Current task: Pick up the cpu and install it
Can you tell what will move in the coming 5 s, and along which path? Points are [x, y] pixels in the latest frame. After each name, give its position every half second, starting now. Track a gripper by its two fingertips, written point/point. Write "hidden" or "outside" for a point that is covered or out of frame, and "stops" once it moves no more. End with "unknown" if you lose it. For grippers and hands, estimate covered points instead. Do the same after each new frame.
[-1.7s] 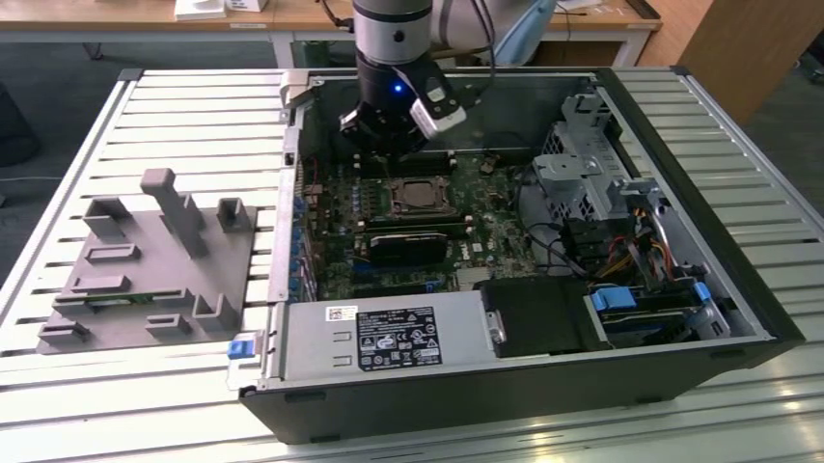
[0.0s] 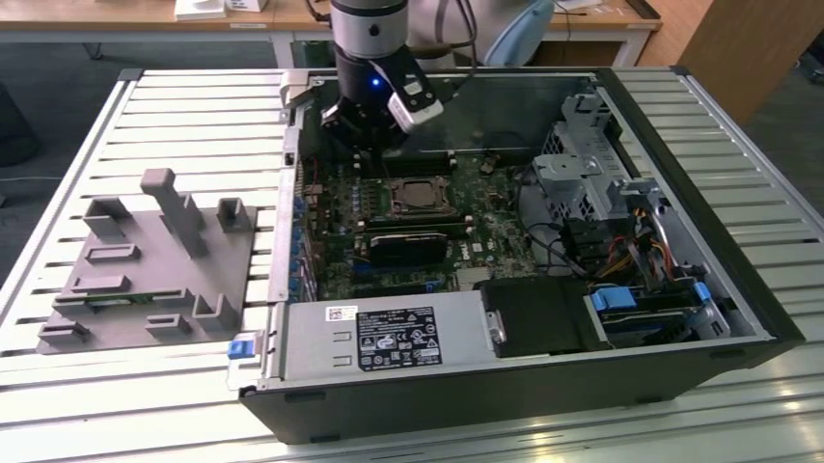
thin metal CPU socket locking lever: [386, 167] [387, 167] [387, 167] [387, 166] [387, 166] [396, 167] [408, 168] stops
gripper: [377, 176]/[376, 176] [375, 170]/[374, 170] [373, 168]/[372, 168] [372, 166]/[372, 166] [376, 165]/[375, 165] [386, 164]/[386, 164] [396, 163]/[395, 163] [397, 164]/[396, 164] [398, 162]/[398, 162] stops

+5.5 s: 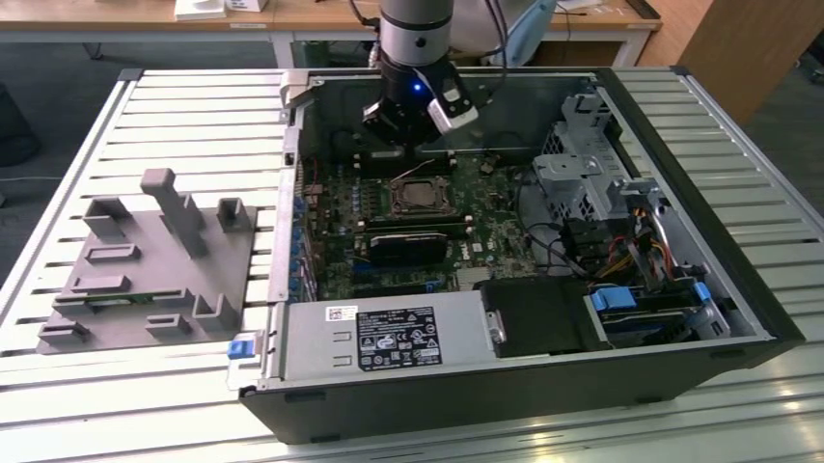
gripper: [408, 167]/[408, 167] [411, 170]/[411, 170] [415, 171]/[415, 171] [419, 171]/[419, 171] [422, 172]/[422, 172] [424, 174]/[424, 174] [425, 176]/[425, 176] stops

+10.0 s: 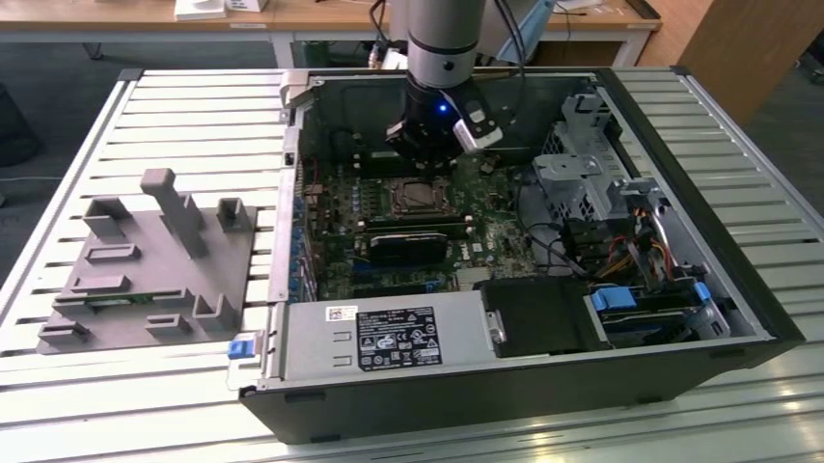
gripper: [428, 184]/[427, 184] [428, 178]/[428, 178] [429, 176]/[429, 176] [431, 185]/[431, 185] [432, 191]/[432, 191] [433, 196]/[432, 196] [434, 204]/[434, 204] [434, 207]/[434, 207] [425, 210]/[425, 210] [413, 211]/[412, 211] [412, 214]/[411, 214]

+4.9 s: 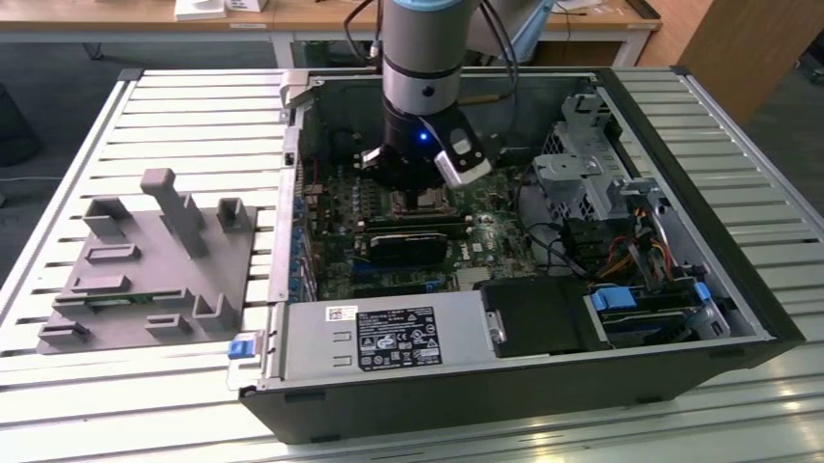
gripper: [412, 214]/[411, 214] [411, 213]/[411, 213] [411, 214]/[410, 214] [409, 216]/[408, 216] [405, 218]/[404, 218] [403, 219]/[402, 219] stops

